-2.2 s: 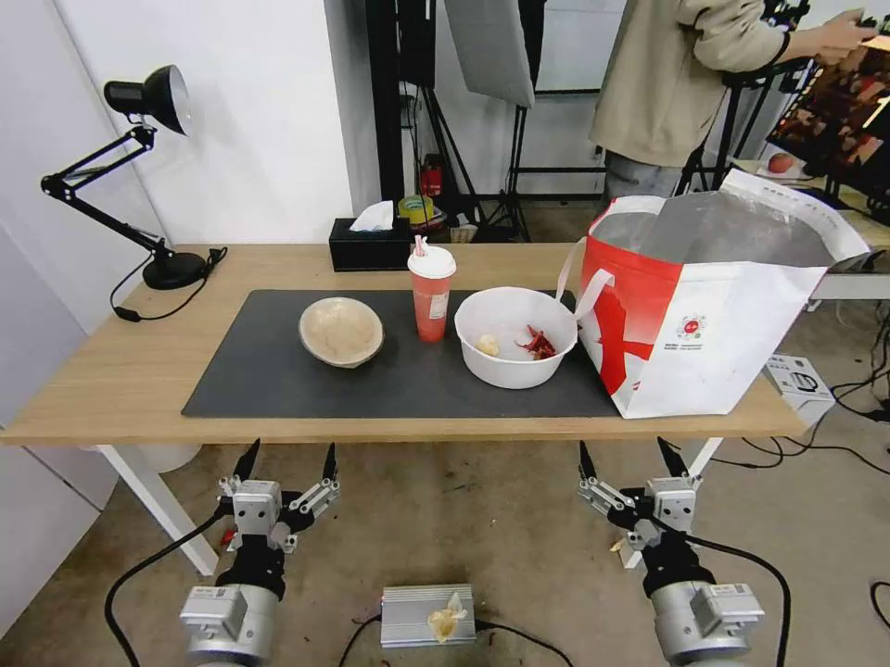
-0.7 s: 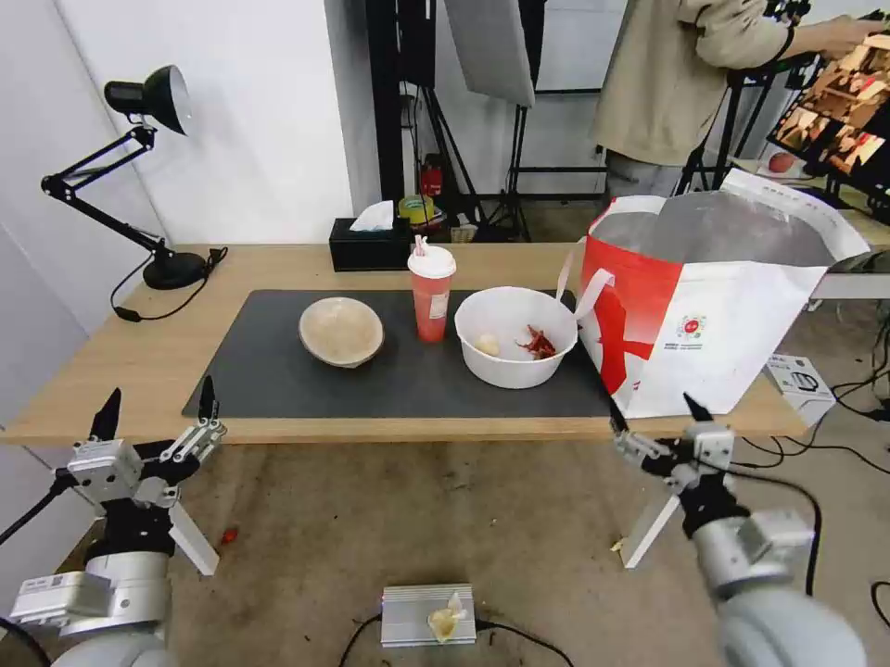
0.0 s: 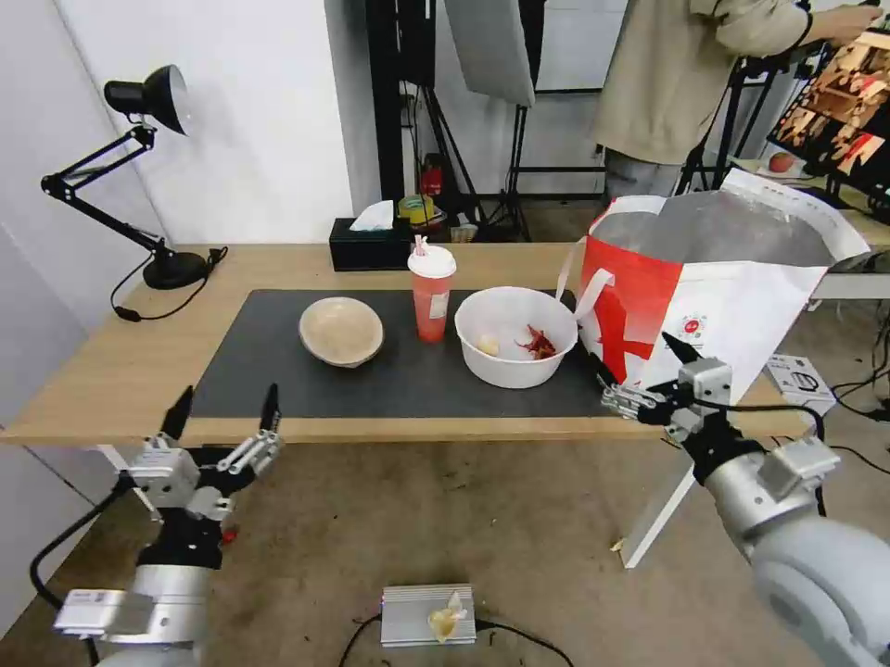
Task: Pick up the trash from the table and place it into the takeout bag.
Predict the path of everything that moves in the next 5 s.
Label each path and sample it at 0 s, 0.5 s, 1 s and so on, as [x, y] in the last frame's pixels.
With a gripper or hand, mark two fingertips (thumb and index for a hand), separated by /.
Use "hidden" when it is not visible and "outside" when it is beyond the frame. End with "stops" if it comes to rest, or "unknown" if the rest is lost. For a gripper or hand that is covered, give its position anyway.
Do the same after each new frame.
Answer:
robot's left gripper: [195, 392]/[279, 391] [233, 403]/[313, 407] [227, 404]/[309, 408] [231, 408]/[311, 413] [229, 412]/[307, 417] [223, 413]/[301, 418] [218, 412]/[296, 418] [212, 414]/[289, 419] [210, 416]/[287, 422] stops
robot's right gripper: [662, 331]/[591, 352] [620, 302]/[557, 335] [566, 287]/[510, 319] [510, 279]/[461, 309] [481, 288]/[437, 319] [493, 305]/[454, 340] [501, 307]/[462, 341] [495, 327]/[455, 357] [494, 331]/[456, 363] [497, 339]/[460, 370] [496, 339]/[461, 368]

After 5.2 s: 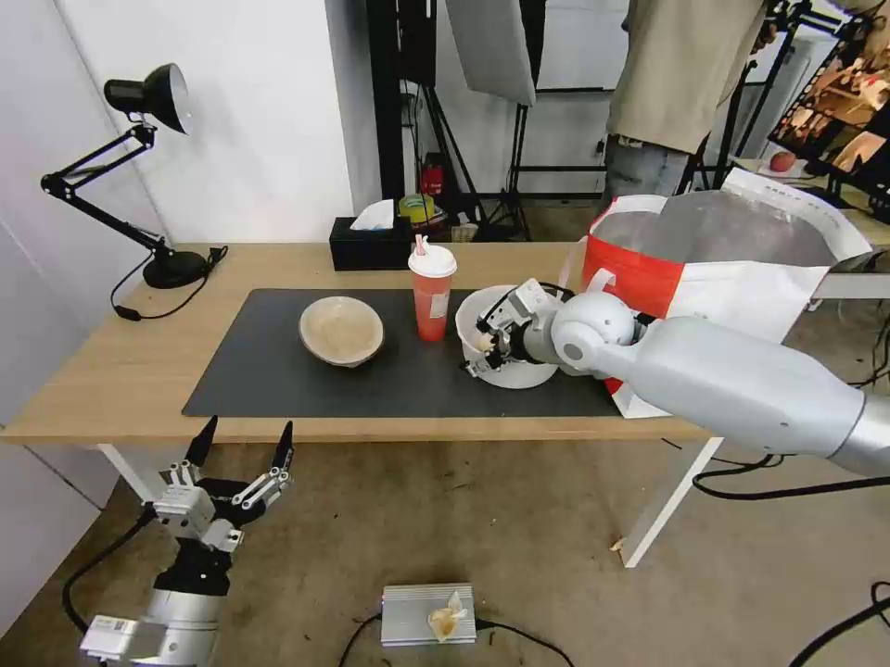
white plastic bowl with food scraps: [516, 336] [526, 333] [520, 335] [517, 336] [505, 325] [509, 321] [511, 291] [525, 219] [579, 158] [644, 132] [710, 150]
robot's left gripper: [216, 421]/[291, 427] [211, 424]/[287, 429] [213, 425]/[288, 430] [209, 428]/[284, 433] [203, 431]/[277, 435] [202, 434]/[276, 438] [196, 435]/[270, 439] [172, 415]/[252, 420] [151, 380]/[239, 385] [154, 376]/[243, 382] [159, 376]/[247, 384]
robot's right gripper: [493, 343]/[463, 368] [478, 355]/[468, 363] [476, 357]/[476, 357] [471, 355]/[471, 356] [457, 349]/[457, 350] [462, 353]/[462, 353] [460, 334]/[460, 334] [474, 247]/[474, 247] [515, 177]/[515, 177] [585, 164]/[585, 165] [648, 183]/[647, 183]

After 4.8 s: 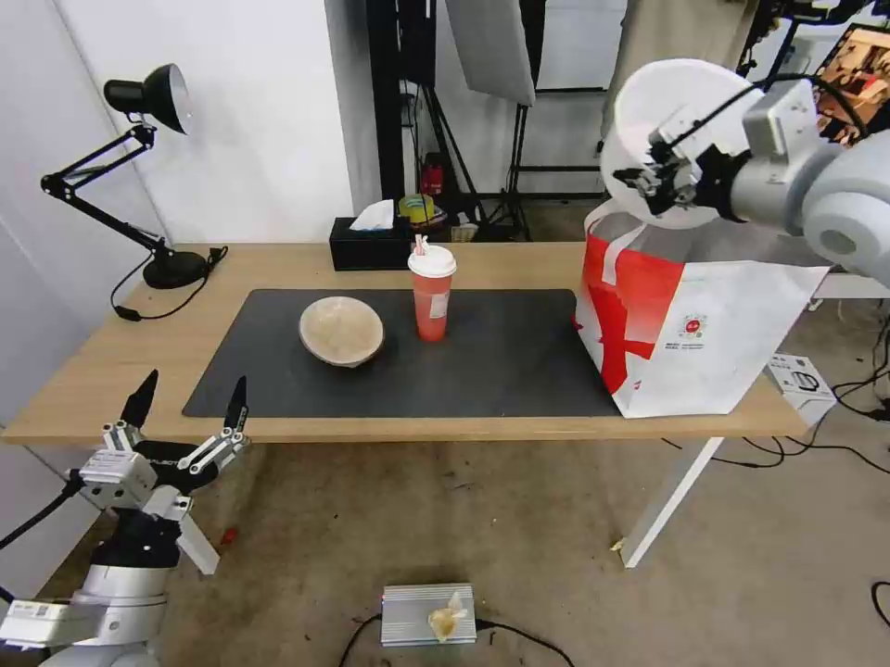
white plastic bowl with food scraps: [686, 143] [746, 160] [787, 172] [790, 174] [773, 176] [750, 185] [738, 206] hidden hidden hidden hidden
robot's left gripper: [156, 376]/[245, 383] [168, 377]/[255, 385] [183, 382]/[268, 391] [189, 386]/[274, 395] [191, 387]/[276, 396] [194, 391]/[278, 399] [192, 394]/[276, 402] [201, 394]/[284, 403] [199, 392]/[282, 401] [204, 390]/[287, 399] [216, 383]/[299, 394]
robot's right gripper: [623, 175]/[623, 175] [684, 191]/[683, 191] [716, 195]/[716, 196] [718, 189]/[718, 189] [701, 189]/[700, 189] [680, 202]/[680, 202] [680, 208]/[671, 213] [696, 199]/[654, 225] [708, 183]/[644, 222] [713, 169]/[639, 202] [679, 185]/[604, 217]

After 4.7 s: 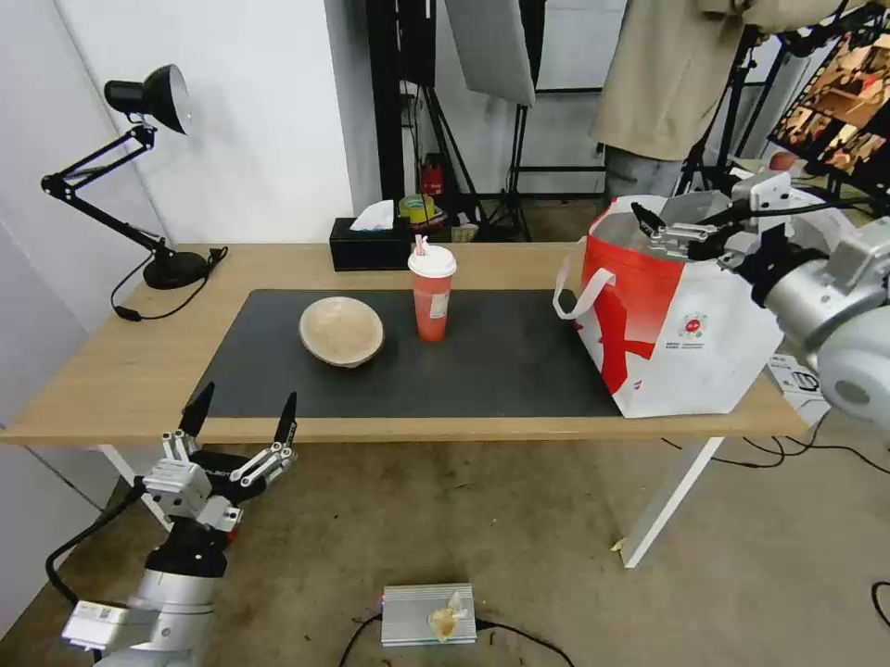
hand on the right: outside outside [865, 0]/[879, 4] [845, 14]/[863, 18] [837, 22]/[854, 26] [836, 24]/[852, 28] [839, 25]/[855, 29] [845, 26]/[862, 31] [851, 31]/[866, 36] [858, 32]/[872, 38] [863, 34]/[877, 39]
robot's left gripper: [213, 388]/[295, 399] [215, 384]/[298, 393] [229, 383]/[311, 394] [222, 382]/[305, 391] [212, 389]/[296, 399] [215, 394]/[298, 405] [218, 400]/[301, 413] [203, 402]/[289, 414] [193, 414]/[278, 423] [192, 420]/[277, 427] [201, 423]/[283, 432]
robot's right gripper: [707, 173]/[633, 205] [653, 208]/[580, 239] [610, 277]/[542, 307] [589, 342]/[523, 374] [581, 389]/[515, 421] [578, 393]/[513, 426] [569, 390]/[506, 423] [551, 362]/[493, 394] [524, 353]/[472, 381] [498, 339]/[450, 364] [489, 331]/[442, 353]

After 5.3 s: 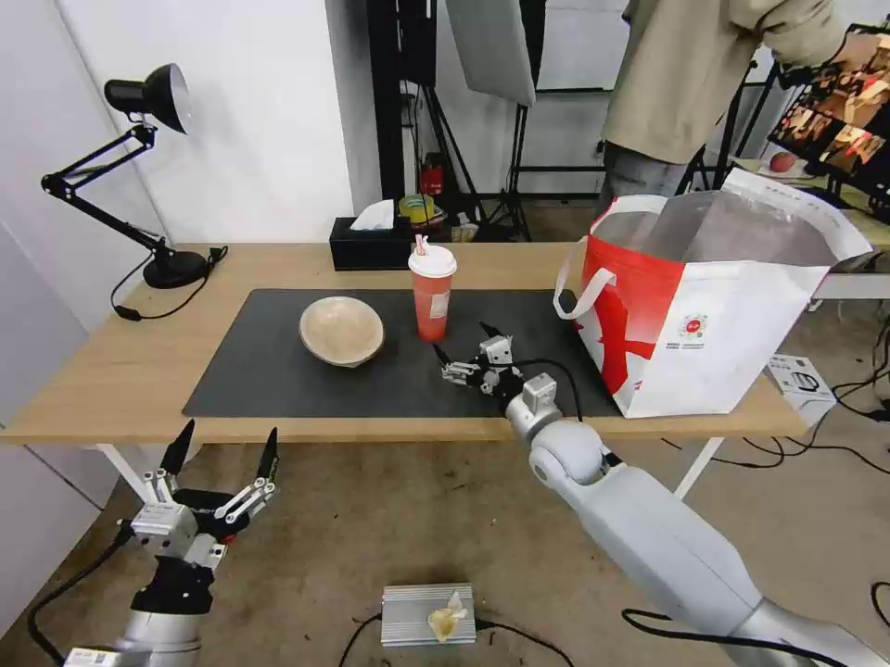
hand on the right: [865, 35]/[879, 40] [866, 36]/[880, 41] [867, 37]/[881, 42] [867, 37]/[881, 43] [868, 39]/[882, 44] [867, 42]/[881, 47] [865, 45]/[879, 51] [860, 50]/[874, 55] stops
robot's left gripper: [192, 426]/[275, 434] [182, 435]/[265, 441] [183, 436]/[266, 442] [184, 440]/[266, 445] [187, 443]/[267, 448] [197, 445]/[275, 451] stops
robot's right gripper: [482, 324]/[435, 345] [478, 323]/[432, 343] [473, 312]/[428, 332] [465, 310]/[420, 329] [461, 307]/[417, 325] [464, 303]/[420, 320] [460, 299]/[416, 316] [451, 298]/[407, 316] [450, 297]/[407, 314] [449, 293]/[406, 311] [439, 296]/[410, 308]

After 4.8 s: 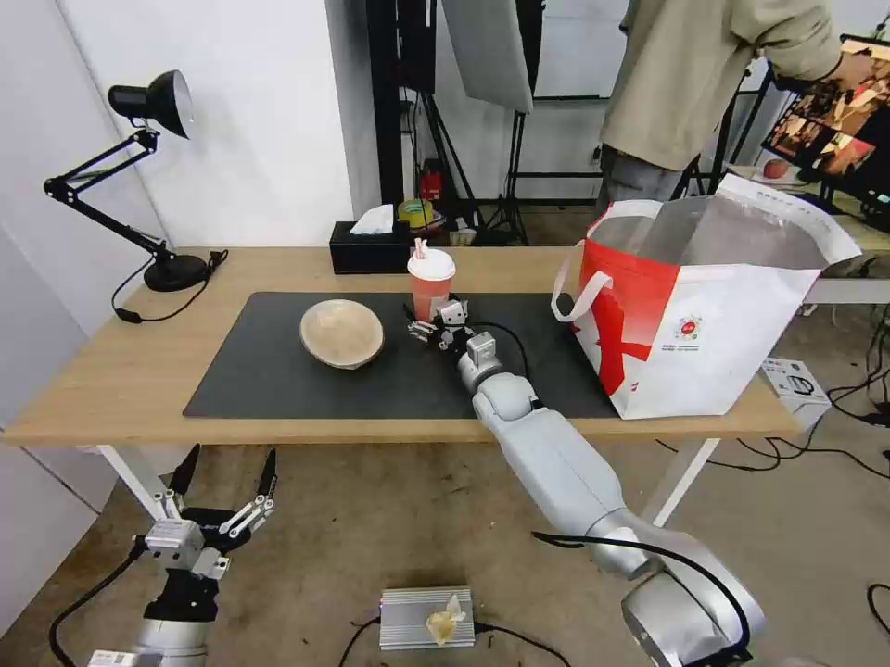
red drink cup with white lid: [431, 290] [428, 292] [431, 294] [441, 285] [450, 235] [448, 180] [470, 113] [540, 64] [612, 100] [658, 145] [708, 178]
hand on the right: [859, 54]/[873, 60] [860, 54]/[874, 60] [863, 55]/[877, 61] [878, 23]/[886, 31] outside outside outside outside outside outside outside
robot's left gripper: [198, 449]/[274, 455] [198, 449]/[274, 454] [199, 449]/[275, 454] [196, 442]/[272, 447] [188, 436]/[266, 443] [177, 430]/[258, 438] [161, 415]/[247, 426] [173, 393]/[257, 411] [185, 385]/[267, 404] [190, 386]/[271, 405] [201, 392]/[280, 411]
robot's right gripper: [445, 295]/[407, 310] [432, 298]/[417, 304] [427, 302]/[426, 303] [437, 293]/[436, 294] [445, 235]/[444, 236] [436, 191]/[435, 192] [459, 129]/[457, 130] [535, 82]/[533, 83] [601, 124]/[600, 126] [653, 163]/[652, 165] [703, 187]/[702, 189]

